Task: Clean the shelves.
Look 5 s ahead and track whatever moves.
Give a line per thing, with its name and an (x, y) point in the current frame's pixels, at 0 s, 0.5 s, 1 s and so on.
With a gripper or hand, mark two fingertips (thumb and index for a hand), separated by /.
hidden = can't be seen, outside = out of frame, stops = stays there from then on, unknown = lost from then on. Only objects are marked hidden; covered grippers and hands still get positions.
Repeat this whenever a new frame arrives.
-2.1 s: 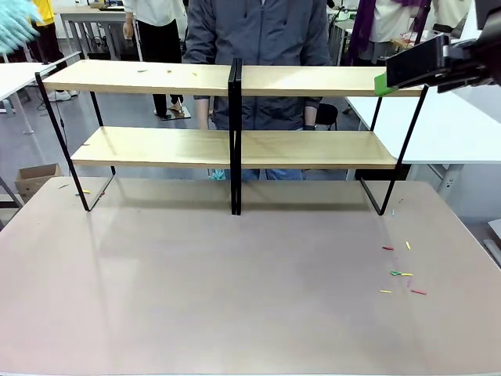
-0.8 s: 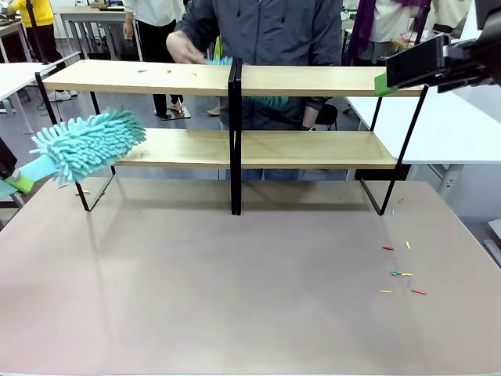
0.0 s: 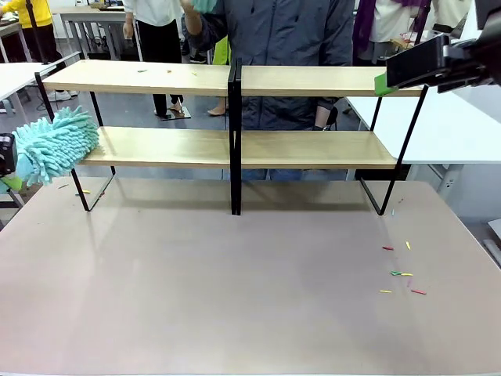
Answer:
turquoise microfiber duster: (47, 152) (53, 156) (56, 156) (54, 169) (41, 233) (19, 187) (6, 168) hidden hidden hidden hidden
turquoise microfiber duster: (202, 4) (189, 30) (190, 42) (168, 38) (139, 35) (115, 51) (107, 44) (166, 27) hidden hidden hidden
small green paper scrap: (142, 71) (142, 71) (142, 71) (142, 71) (132, 72) hidden (123, 236) stops
small pink paper scrap: (169, 71) (169, 71) (169, 71) hidden hidden hidden (126, 229) stops
small yellow paper scrap: (194, 74) (194, 74) hidden hidden hidden hidden (144, 212) stops
hand on the left: (193, 3)/(188, 6) outside (191, 13)/(181, 16) (171, 7)/(159, 10) (136, 2)/(122, 5) (102, 10)/(89, 15) (83, 10)/(71, 16) (131, 22)/(126, 33) (187, 102)/(186, 114) (210, 172)/(207, 180) (204, 163)/(199, 170)
hand on the right: (311, 151)/(313, 161) (309, 155)/(310, 165) (306, 157)/(307, 167) (302, 160)/(302, 169) (299, 161)/(298, 170) (299, 159)/(299, 168) (297, 158)/(298, 167) (296, 161)/(296, 170) (296, 167)/(297, 175) (296, 173)/(301, 180) (297, 173)/(300, 179)
robot's left gripper: (20, 188)/(12, 189) (28, 189)/(21, 190) (30, 190)/(23, 191) (18, 198)/(11, 199) outside outside outside outside outside outside outside

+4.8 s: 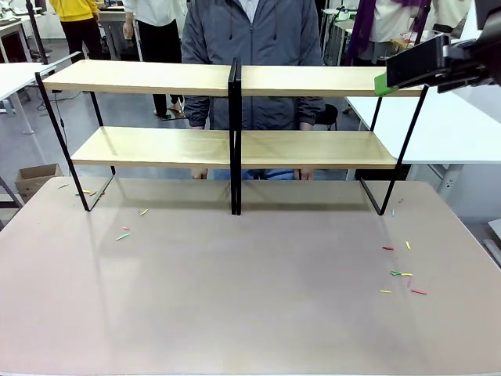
turquoise microfiber duster: hidden hidden hidden (82, 272) (90, 264) (104, 257) (118, 257) (115, 274) (114, 281) stops
turquoise microfiber duster: hidden (206, 163) (214, 163) (228, 163) (233, 163) stops
hand on the left: (205, 174)/(200, 182) (203, 146)/(198, 154) (213, 145)/(208, 152) (225, 144)/(221, 151) (230, 144)/(226, 151) stops
hand on the right: (297, 176)/(303, 183) (296, 168)/(295, 175) (301, 160)/(299, 169) (308, 154)/(309, 164) (310, 150)/(311, 160) (307, 148)/(307, 158) (307, 147)/(307, 158) (308, 148)/(308, 158) stops
robot's left gripper: outside outside outside outside outside outside (24, 262)/(26, 262) (6, 259)/(14, 258) outside outside outside
robot's right gripper: (435, 89)/(379, 86) (435, 89)/(379, 86) (486, 145)/(445, 123) outside/(490, 161) (431, 239)/(418, 201) (419, 241)/(416, 201) (419, 248)/(419, 208) (419, 247)/(419, 208) (439, 227)/(454, 182) (495, 211)/outside (496, 211)/outside

